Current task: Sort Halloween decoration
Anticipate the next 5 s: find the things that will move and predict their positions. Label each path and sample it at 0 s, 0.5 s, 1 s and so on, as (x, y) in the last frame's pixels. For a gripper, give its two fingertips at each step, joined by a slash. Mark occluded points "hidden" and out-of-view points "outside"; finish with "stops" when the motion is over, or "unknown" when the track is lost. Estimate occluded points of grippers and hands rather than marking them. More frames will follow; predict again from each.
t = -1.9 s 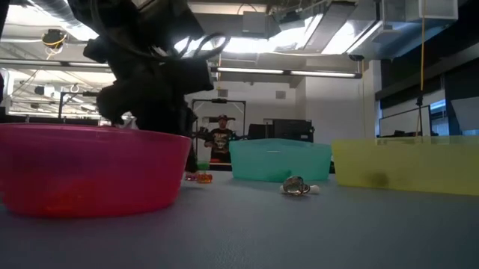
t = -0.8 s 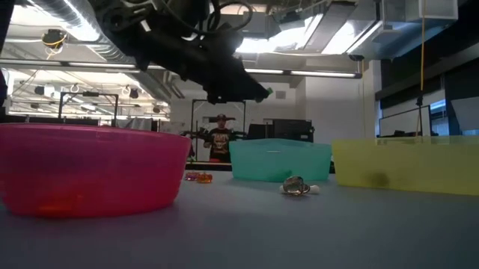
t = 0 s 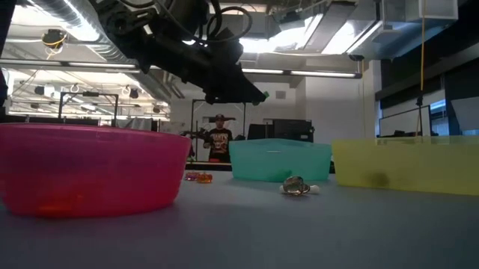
small green ornament: (265, 95) (281, 171) (282, 176) stops
robot's left gripper: (261, 98)/(263, 97) (257, 102)/(263, 99) (257, 103)/(265, 98) (252, 87)/(255, 82) (195, 108)/(194, 107) (168, 141)/(171, 138) (158, 163)/(164, 162) (157, 170)/(164, 170) (156, 177)/(163, 178) stops

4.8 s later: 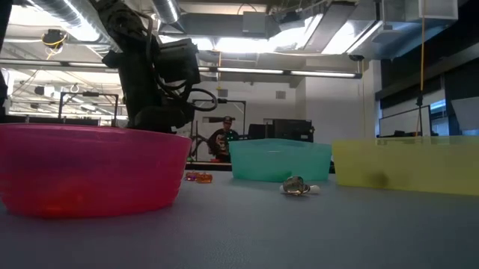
robot's left gripper: (157, 177)/(161, 178) (157, 177)/(160, 178) (162, 175)/(165, 175) (173, 171)/(175, 169) (190, 149)/(190, 142) (167, 112)/(158, 98) (145, 111)/(115, 86) (179, 128)/(143, 101) (208, 141)/(199, 124) (172, 170)/(171, 164) (162, 174)/(167, 169)

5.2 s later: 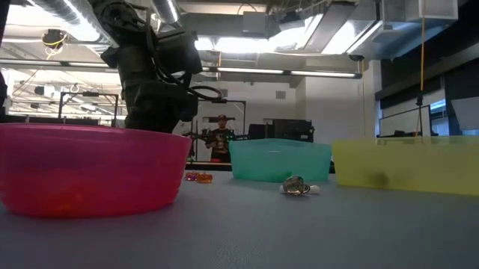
robot's left gripper: (161, 174)/(168, 169) (161, 174)/(167, 171) (166, 171)/(172, 170) (162, 181)/(167, 182) (158, 182)/(161, 184) (158, 183)/(160, 184) (160, 181)/(160, 181) (158, 175)/(158, 175) (153, 143)/(151, 143) (147, 145)/(129, 143) (139, 170)/(116, 171)

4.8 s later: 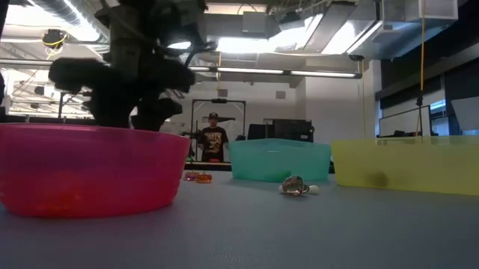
robot's left gripper: (145, 158)/(123, 158) (144, 174)/(123, 178) (147, 177)/(128, 180) (139, 180)/(126, 181) (135, 181)/(126, 182) (131, 181)/(123, 182) (143, 162)/(136, 161) (102, 133)/(92, 131) (61, 123)/(49, 119) (87, 131)/(77, 128) (105, 135)/(75, 127)

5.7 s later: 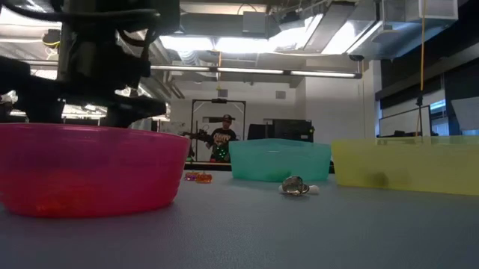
robot's left gripper: (99, 171)/(55, 171) (97, 185)/(53, 187) (91, 186)/(54, 188) (84, 187)/(59, 188) (97, 152)/(80, 151) (90, 159)/(75, 159) (84, 162)/(69, 163) (73, 159)/(56, 160) (83, 162)/(67, 162) (74, 169)/(57, 170) (87, 176)/(70, 177)

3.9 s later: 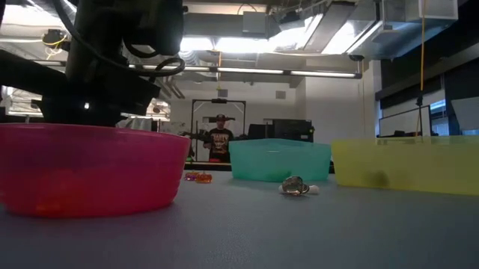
robot's left gripper: (84, 162)/(67, 162) (83, 164)/(66, 165) (80, 175)/(64, 176) (110, 177)/(96, 179) (115, 178)/(103, 179) (111, 178)/(106, 178) (108, 178)/(108, 178) (90, 145)/(90, 145) (59, 102)/(59, 102) (45, 91)/(45, 91) (68, 94)/(58, 94)
robot's right gripper: outside outside outside outside outside outside outside outside outside outside/(453, 28) outside/(418, 30)

